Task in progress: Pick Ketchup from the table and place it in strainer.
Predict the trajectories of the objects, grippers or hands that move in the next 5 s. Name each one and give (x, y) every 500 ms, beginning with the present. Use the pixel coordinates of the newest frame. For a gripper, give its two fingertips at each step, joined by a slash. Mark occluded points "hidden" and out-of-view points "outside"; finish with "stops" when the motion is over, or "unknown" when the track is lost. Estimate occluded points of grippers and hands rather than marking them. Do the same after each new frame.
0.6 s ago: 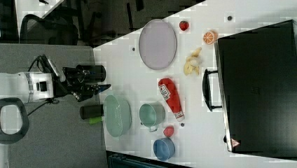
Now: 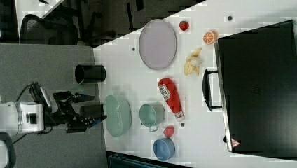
red ketchup bottle: (171, 97) (171, 97) (171, 97) (171, 97) (170, 96) (167, 93) (145, 98) (120, 104) (95, 110) (107, 111) (116, 112)
black robot gripper: (95, 97)/(107, 116) (123, 97)/(132, 108) (152, 97)/(158, 99) (163, 97)/(171, 97) (165, 96)/(175, 96) (164, 95)/(176, 94) (142, 100)/(155, 99) (117, 106)/(130, 105) (93, 112)/(105, 111) (104, 115)/(113, 114) (109, 116)/(115, 117)

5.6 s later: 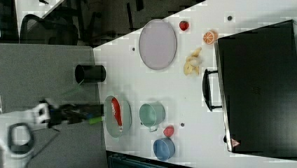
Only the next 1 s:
black robot gripper: (91, 109)/(101, 115) (100, 95)/(111, 112) (106, 84)/(118, 110)

